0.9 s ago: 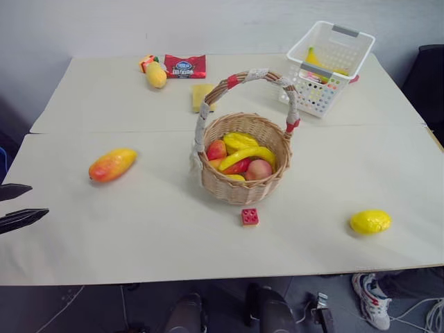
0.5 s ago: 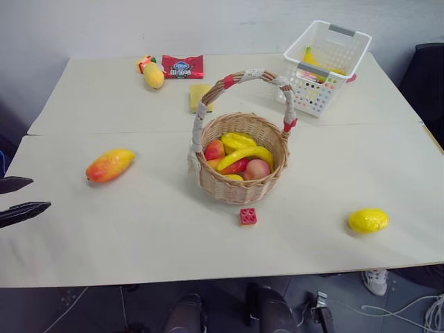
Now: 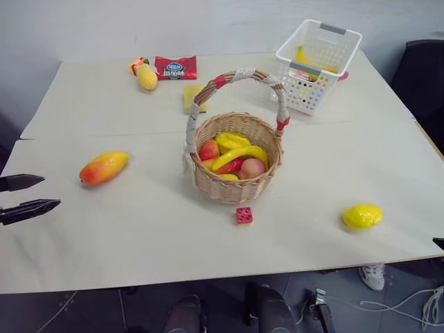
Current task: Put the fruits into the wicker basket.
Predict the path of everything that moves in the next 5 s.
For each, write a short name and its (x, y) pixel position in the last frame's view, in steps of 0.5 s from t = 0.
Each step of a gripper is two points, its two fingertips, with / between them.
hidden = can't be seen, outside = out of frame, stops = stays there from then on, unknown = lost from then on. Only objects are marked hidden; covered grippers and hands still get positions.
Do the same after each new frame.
red toy brick: (244, 216) (241, 214) (243, 214) (241, 211) (324, 179) (358, 183) (381, 197) (404, 211) (414, 213) (414, 213) hidden
red-orange mango: (104, 168) (101, 168) (103, 166) (99, 165) (105, 166) (107, 165) (108, 164) (109, 162) (121, 165) (132, 172) (203, 143)
wicker basket: (237, 146) (234, 146) (236, 144) (233, 142) (237, 143) (239, 143) (241, 143) (243, 143) stops
left gripper: (45, 178)/(61, 201) (153, 205)/(143, 249) (176, 203)/(165, 248) (178, 196)/(169, 238) (193, 168)/(184, 210) (166, 159)/(164, 196) (127, 154)/(134, 187) (89, 150)/(105, 178) (114, 151)/(126, 179) (139, 156)/(146, 185) (206, 127)/(222, 152)
right gripper: (432, 239)/(443, 277) (291, 195)/(292, 231) (240, 200)/(241, 225) (232, 206)/(232, 221) (312, 172)/(305, 183) (322, 162)/(314, 181) (315, 158)/(307, 188) (307, 154)/(300, 196) (299, 156)/(292, 198) (298, 155)/(291, 197) (300, 155)/(289, 196)

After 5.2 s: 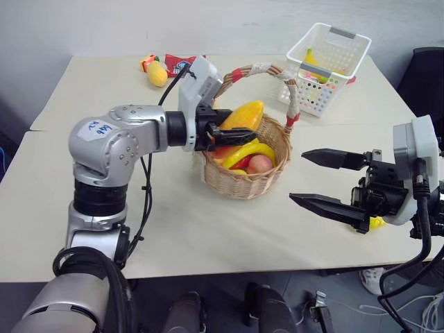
red-orange mango: (237, 128) (264, 157) (261, 154) (258, 151) (256, 150) (253, 150) (252, 148) (254, 146) (253, 148) (263, 142) (317, 138)
yellow lemon: (368, 219) (368, 219) (368, 218) (367, 217) (364, 215) (340, 198) (252, 137) (215, 142) (211, 144) (220, 133) (281, 121)
wicker basket: (246, 142) (246, 143) (245, 143) (243, 144) (241, 144) (239, 143) (238, 142) (240, 139) (237, 141) (249, 133) (307, 125)
left gripper: (237, 112)/(258, 135) (248, 116)/(266, 144) (224, 128)/(235, 160) (202, 147)/(205, 182) (189, 156)/(186, 193) (186, 145)/(186, 183) (179, 133)/(182, 168) (179, 128)/(182, 165) (182, 120)/(186, 158) (188, 113)/(193, 151) (194, 111)/(198, 148)
right gripper: (301, 155)/(289, 195) (305, 153)/(290, 191) (336, 172)/(321, 208) (369, 194)/(354, 228) (376, 205)/(365, 236) (340, 188)/(335, 209) (259, 129)/(241, 153) (251, 120)/(229, 147) (285, 113)/(264, 130) (298, 110)/(284, 115) (358, 116)/(351, 118)

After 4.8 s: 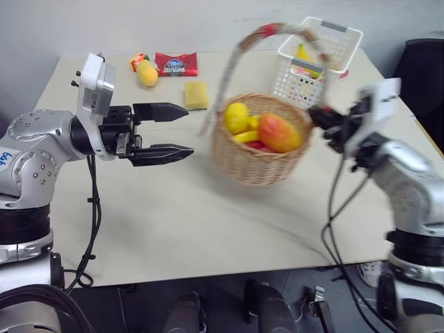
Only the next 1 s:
red-orange mango: (279, 133) (375, 145) (381, 154)
yellow lemon: (237, 118) (348, 126) (360, 133)
wicker basket: (267, 121) (368, 132) (373, 140)
left gripper: (189, 112)/(194, 150) (201, 108)/(204, 145) (202, 112)/(203, 147)
right gripper: (316, 108)/(308, 110) (423, 128)/(416, 130) (438, 153)/(412, 162)

